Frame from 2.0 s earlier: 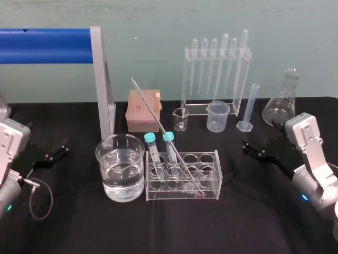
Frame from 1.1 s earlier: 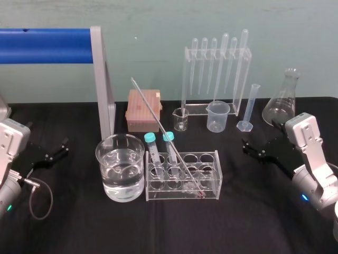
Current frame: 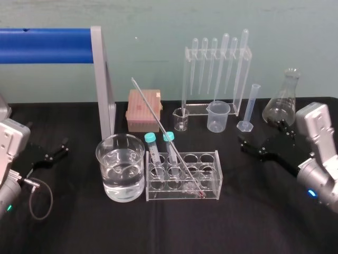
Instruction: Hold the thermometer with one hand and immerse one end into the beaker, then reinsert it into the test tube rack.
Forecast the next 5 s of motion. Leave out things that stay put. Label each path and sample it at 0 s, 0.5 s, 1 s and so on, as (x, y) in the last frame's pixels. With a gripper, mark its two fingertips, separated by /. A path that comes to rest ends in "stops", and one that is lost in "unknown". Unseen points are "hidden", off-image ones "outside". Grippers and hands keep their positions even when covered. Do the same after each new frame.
glass thermometer with red bulb: (167, 138) (167, 138) (167, 138) (167, 138) (167, 138) (167, 138) (168, 137) (169, 130) (176, 97) (189, 60) (142, 51)
robot's right gripper: (240, 134)/(267, 118) (201, 133)/(220, 113) (152, 129)/(171, 106) (136, 123)/(158, 103) (135, 123)/(157, 103) (139, 119)/(152, 106) (146, 114)/(149, 111) (149, 110)/(151, 109) (161, 73)/(163, 72) (188, 23)/(189, 21) (128, 7)/(130, 5)

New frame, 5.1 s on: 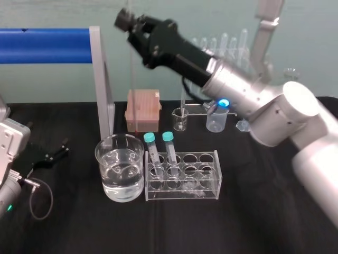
glass thermometer with red bulb: (132, 49) (118, 92) (112, 111) (113, 116) (113, 119) (113, 120) (113, 121) (113, 122) (112, 123) stops
robot's right gripper: (115, 17)/(116, 15) (97, 66)/(98, 64) (96, 94)/(97, 92) (96, 96)/(97, 94) (97, 95)/(98, 94) (96, 96)/(98, 94) (96, 98)/(98, 96) (96, 98)/(98, 96) (96, 99)/(97, 97) stops

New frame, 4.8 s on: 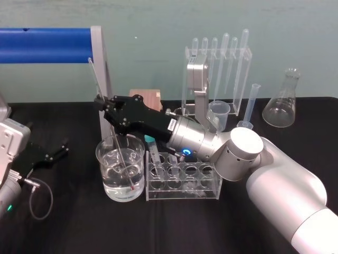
glass thermometer with red bulb: (110, 124) (111, 125) (111, 125) (111, 125) (111, 125) (111, 124) (130, 102) (178, 52) (193, 75) (186, 98) (179, 116)
robot's right gripper: (94, 100)/(96, 98) (95, 101)/(96, 99) (95, 101)/(96, 99) (95, 100)/(96, 99) (95, 100)/(96, 99) (95, 101)/(96, 100) (99, 74)/(100, 72) outside (186, 50)/(187, 49) (176, 73)/(177, 71) (164, 93)/(166, 91)

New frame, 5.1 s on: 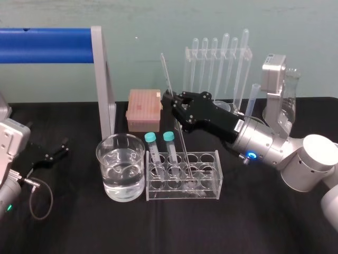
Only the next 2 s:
glass thermometer with red bulb: (177, 120) (175, 124) (173, 129) (171, 134) (171, 134)
robot's right gripper: (163, 94)/(165, 93) (159, 104)/(161, 102) (159, 105)/(161, 103) (154, 107)/(162, 98) (170, 99)/(188, 84)

